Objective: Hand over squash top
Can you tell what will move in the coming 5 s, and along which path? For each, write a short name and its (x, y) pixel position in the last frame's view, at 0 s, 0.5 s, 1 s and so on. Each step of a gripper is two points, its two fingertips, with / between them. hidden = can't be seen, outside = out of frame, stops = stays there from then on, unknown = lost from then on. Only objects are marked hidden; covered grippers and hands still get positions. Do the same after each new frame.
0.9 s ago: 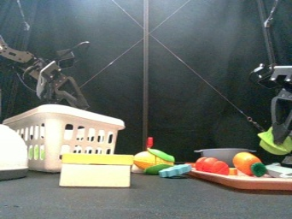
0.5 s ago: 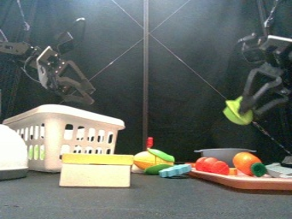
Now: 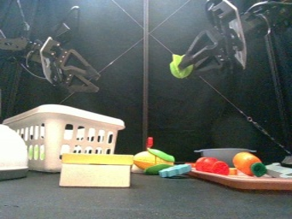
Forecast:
green toy squash top: (181, 66) (160, 57) (148, 54) (149, 57) (149, 58) (149, 59) (149, 59) (149, 59) (150, 60) (151, 61) (145, 63)
left gripper: (99, 76)/(98, 90) (115, 57)/(117, 73) (129, 45)/(131, 62) (141, 44)/(142, 62) (154, 48)/(151, 64) (152, 47)/(150, 64) (149, 45)/(148, 63) (150, 46)/(148, 63) (151, 48)/(149, 63) (150, 51)/(149, 62) (144, 56)/(142, 65)
right gripper: (180, 68)/(188, 69) (157, 60)/(165, 62) (145, 57)/(152, 58) (146, 60)/(153, 59) (146, 61)/(153, 60) (146, 61)/(154, 60) (146, 61)/(154, 60) (146, 61)/(154, 60) (146, 61)/(155, 62) (144, 60)/(157, 66) (152, 56)/(173, 68)

